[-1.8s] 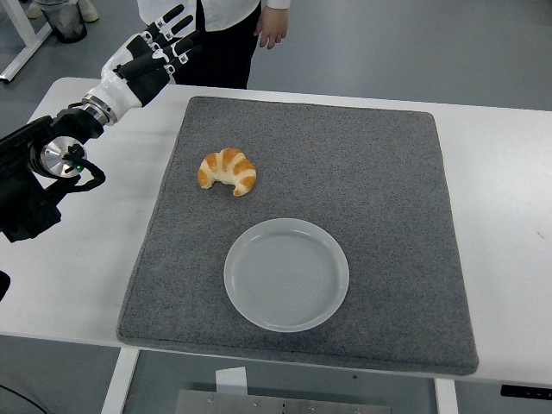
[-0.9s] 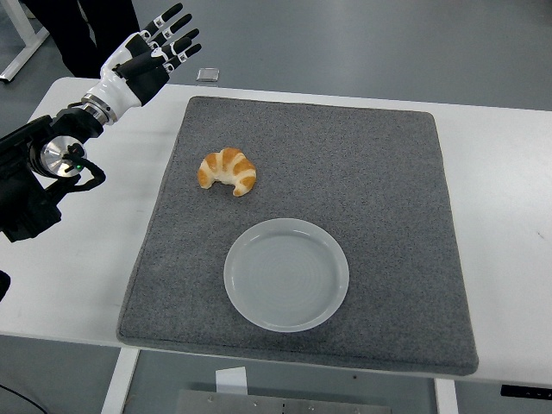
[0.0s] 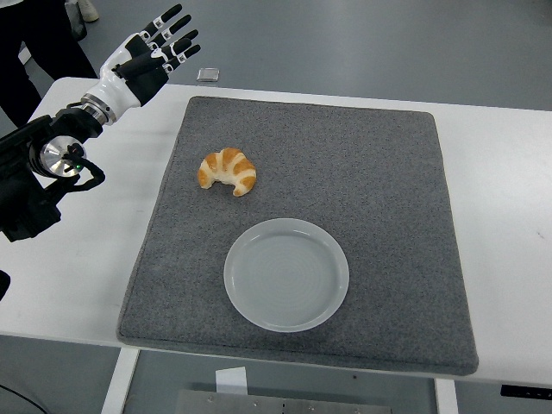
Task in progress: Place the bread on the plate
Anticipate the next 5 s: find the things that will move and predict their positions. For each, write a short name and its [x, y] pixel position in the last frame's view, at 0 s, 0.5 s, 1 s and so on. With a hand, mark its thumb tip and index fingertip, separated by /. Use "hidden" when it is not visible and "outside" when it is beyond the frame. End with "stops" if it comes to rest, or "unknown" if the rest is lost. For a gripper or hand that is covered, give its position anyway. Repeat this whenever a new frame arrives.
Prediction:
croissant: [228, 171] [228, 171] [228, 171] [228, 171] [228, 171] [228, 171] [228, 171] [230, 173] [232, 169] [218, 144] [206, 44]
white and black robot hand: [191, 41]/[181, 5] [200, 1]/[191, 0] [237, 81]/[262, 12] [227, 126]/[262, 54] [232, 177]/[260, 109] [231, 188]/[254, 125] [229, 190]/[251, 134] [234, 189]/[250, 153] [236, 182]/[250, 156] [223, 157]/[235, 130] [209, 52]/[223, 38]

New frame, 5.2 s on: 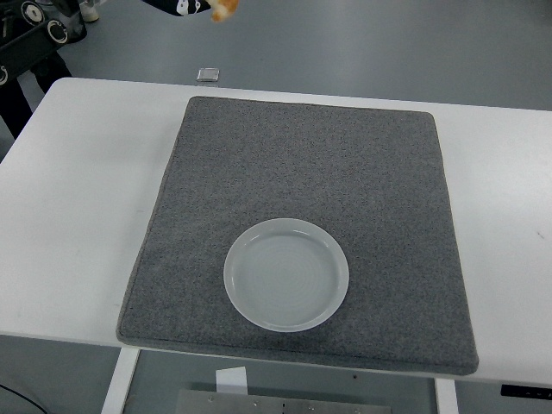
croissant: [211, 1] [369, 48] [326, 178] [291, 265] [281, 281] [286, 286] [285, 284] [285, 278] [288, 273] stops
white and black robot hand: [212, 5]/[229, 0] [367, 68]/[405, 34] [321, 193]/[360, 176] [288, 272]/[321, 262] [278, 289]/[309, 278] [283, 295]/[313, 281] [282, 295]/[312, 277] [284, 290]/[317, 262] [285, 287]/[327, 239] [288, 278]/[332, 217] [302, 190]/[331, 105]

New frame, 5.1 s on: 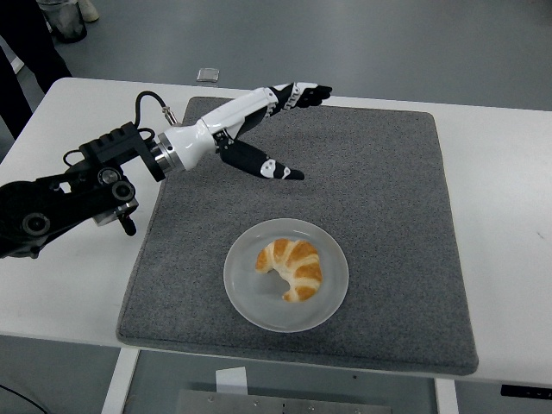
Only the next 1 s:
white and black robot hand: [304, 177]/[331, 89] [263, 46]/[257, 3] [229, 8]/[206, 0]

